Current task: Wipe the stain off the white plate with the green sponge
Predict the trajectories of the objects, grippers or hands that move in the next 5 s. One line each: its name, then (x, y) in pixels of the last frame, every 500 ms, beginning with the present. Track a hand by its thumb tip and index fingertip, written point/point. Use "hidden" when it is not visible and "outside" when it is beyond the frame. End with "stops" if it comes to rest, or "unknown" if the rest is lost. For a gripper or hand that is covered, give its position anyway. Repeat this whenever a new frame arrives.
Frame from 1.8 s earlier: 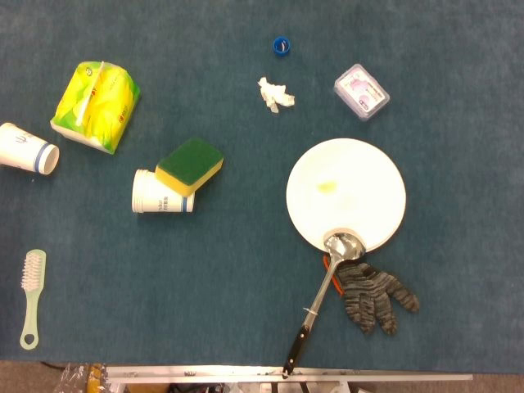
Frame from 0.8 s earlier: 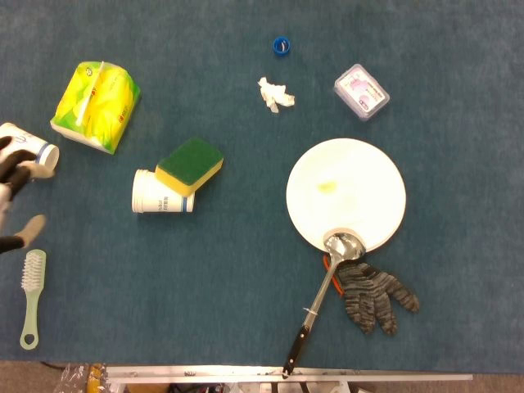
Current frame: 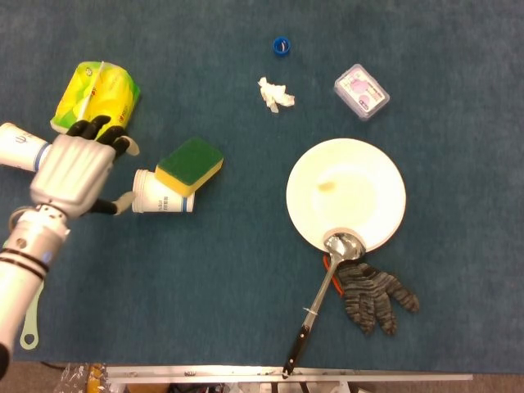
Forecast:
green and yellow sponge: (189, 166) (189, 166) (189, 166) (189, 166) (189, 166) (187, 164) (185, 163) (187, 165) (208, 175) (252, 189) (296, 201)
stack of white paper cups: (162, 192) (162, 192) (162, 192) (162, 192) (162, 192) (162, 192) (160, 192) (154, 193) stops
left robot hand: (133, 195)/(137, 152) (173, 193)/(164, 141) (198, 196)/(188, 137) (204, 195)/(197, 137) (205, 191)/(198, 137) (197, 187)/(188, 133) (191, 186)/(180, 134) (189, 188)/(182, 136) (204, 197)/(202, 147) (243, 210)/(243, 165) (286, 220)/(287, 176)

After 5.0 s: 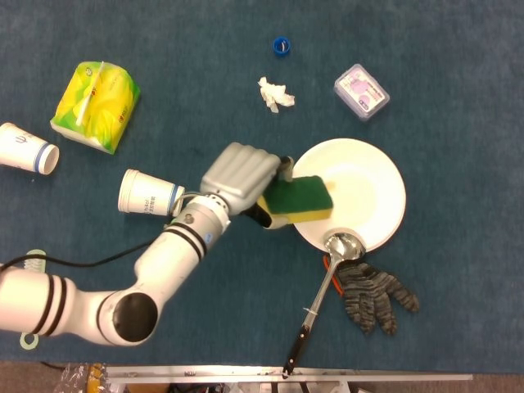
green and yellow sponge: (296, 201) (308, 203) stops
left robot hand: (286, 220)/(287, 176) (292, 221)/(306, 172) (292, 215)/(315, 154) (260, 200)/(289, 124) (188, 189)/(215, 111) (102, 187)/(117, 108) (30, 200)/(29, 119) (8, 215)/(2, 135) (10, 222)/(6, 145) (13, 225)/(11, 148) (13, 225)/(13, 148)
right robot hand: outside outside outside outside outside (505, 220)/(507, 147) (445, 233)/(437, 151) (389, 231)/(370, 153) (347, 230)/(325, 164) (330, 227)/(310, 169) (322, 225)/(305, 170)

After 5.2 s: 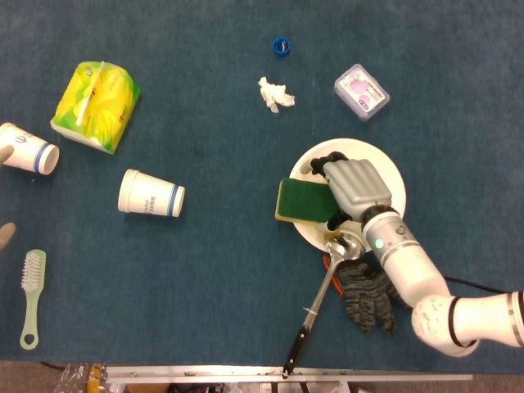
green and yellow sponge: (309, 202) (306, 194) (348, 187) (365, 186) (353, 189) (357, 189) (366, 189) (354, 191) (348, 188) (333, 178) (335, 192)
white plate: (346, 196) (346, 196) (346, 196) (346, 196) (346, 196) (346, 196) (346, 196) (341, 197) (334, 198) stops
left robot hand: (13, 225)/(12, 148) (8, 226)/(5, 149) (9, 227)/(6, 150) (9, 228)/(5, 151) (5, 228)/(1, 151) (5, 228)/(1, 152) (7, 228)/(2, 152) (3, 228)/(0, 152) stops
right robot hand: (318, 225)/(301, 171) (314, 217)/(310, 170) (358, 212)/(344, 163) (377, 211)/(359, 161) (365, 213)/(346, 165) (369, 212)/(348, 164) (378, 212)/(358, 163) (365, 213)/(344, 166) (358, 211)/(339, 162) (345, 203)/(326, 153) (347, 214)/(326, 167)

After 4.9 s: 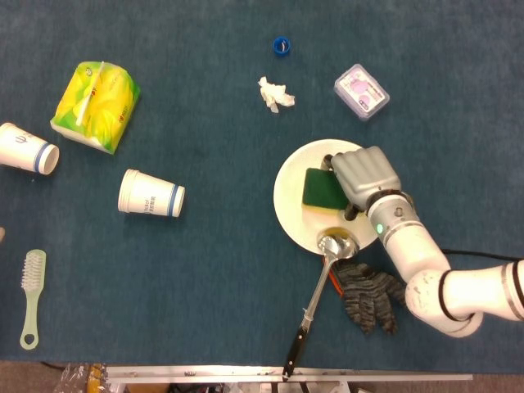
green and yellow sponge: (334, 192) (341, 196) (358, 190) (347, 190) (332, 191) (368, 181) (351, 188) (327, 190) (323, 190) (359, 179) (391, 174)
white plate: (333, 198) (333, 198) (333, 198) (333, 198) (333, 198) (333, 198) (329, 199) (316, 203) stops
right robot hand: (346, 214)/(325, 166) (351, 217)/(330, 170) (368, 212)/(347, 164) (356, 213)/(335, 164) (341, 215)/(318, 167) (376, 205)/(356, 156) (360, 212)/(337, 163) (337, 216)/(313, 166) (332, 216)/(309, 165) (367, 205)/(347, 151) (398, 200)/(381, 145)

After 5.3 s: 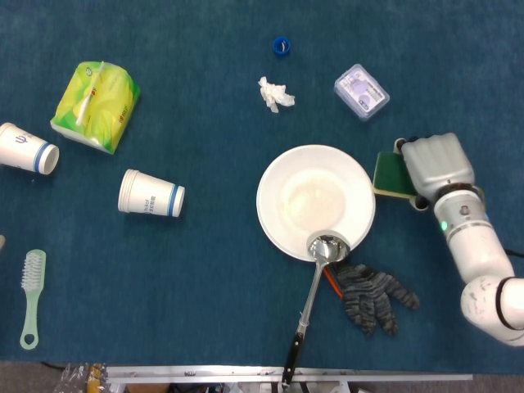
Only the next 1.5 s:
right robot hand: (414, 202)/(398, 147) (421, 193)/(403, 120) (454, 169)/(449, 90) (513, 165)/(522, 90)

